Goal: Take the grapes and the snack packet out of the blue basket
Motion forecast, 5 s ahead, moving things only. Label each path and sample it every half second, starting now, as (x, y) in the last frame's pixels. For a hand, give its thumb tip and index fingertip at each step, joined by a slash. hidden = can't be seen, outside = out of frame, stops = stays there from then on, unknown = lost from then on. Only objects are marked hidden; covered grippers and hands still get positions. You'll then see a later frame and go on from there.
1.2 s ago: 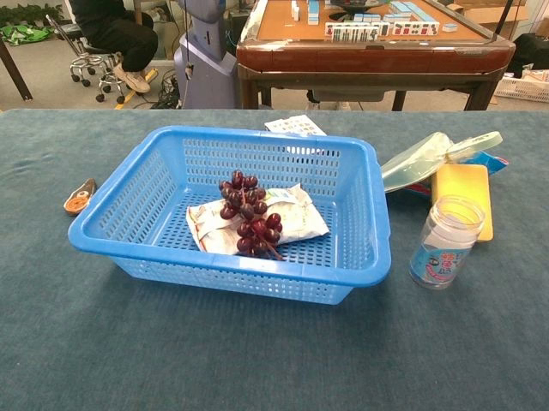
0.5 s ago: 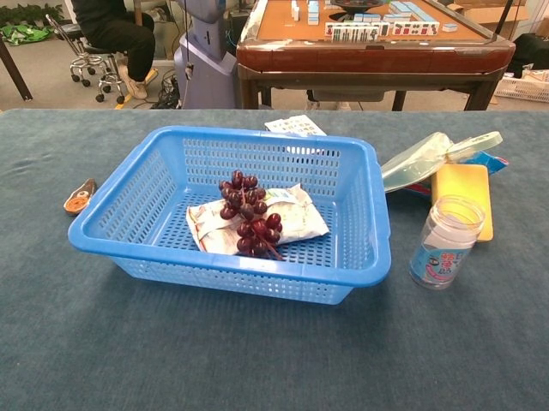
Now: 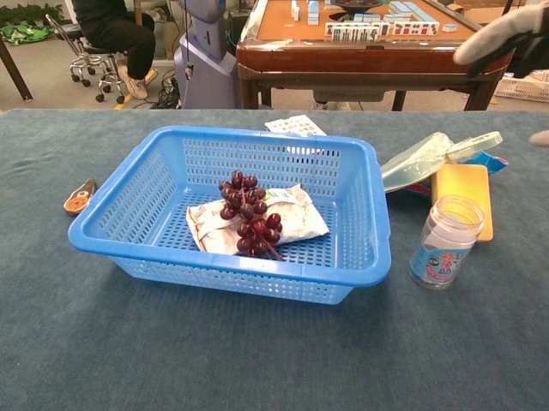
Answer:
bunch of dark red grapes: (250, 214) (250, 214) (248, 214) (240, 211) (261, 151) (309, 85) (459, 70) (501, 101) (513, 119) (544, 183) (546, 190)
five-fingered robot hand: (532, 140)/(457, 59) (361, 177)/(285, 113) (277, 209)/(210, 161) (252, 225)/(211, 192) (273, 164)/(244, 131) (322, 99)/(298, 61) (463, 84)/(450, 48) (501, 109)/(485, 73) (507, 94)/(467, 29) (438, 116)/(380, 30) (324, 171)/(251, 89)

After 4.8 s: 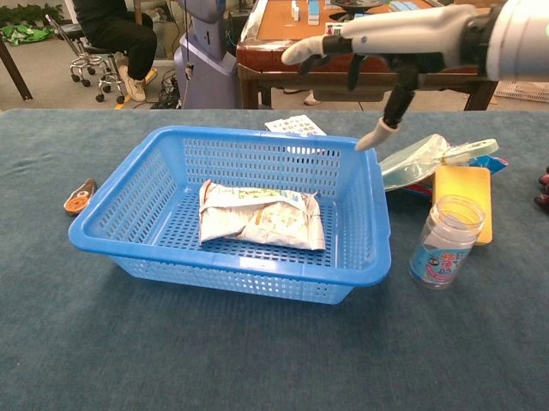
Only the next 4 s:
white snack packet: (262, 216) (262, 216) (263, 216) (267, 210) (290, 179) (391, 130) (466, 149) (462, 214) (451, 239)
clear plastic jar with blue label: (446, 243) (446, 243) (446, 243) (446, 243) (446, 243) (446, 243) (446, 243) (444, 245) (437, 253)
five-fingered robot hand: (359, 147)/(284, 60) (272, 207)/(202, 132) (258, 225)/(203, 166) (261, 216)/(219, 183) (276, 175)/(242, 153) (377, 123)/(331, 103) (455, 132)/(404, 102) (473, 169)/(411, 92) outside

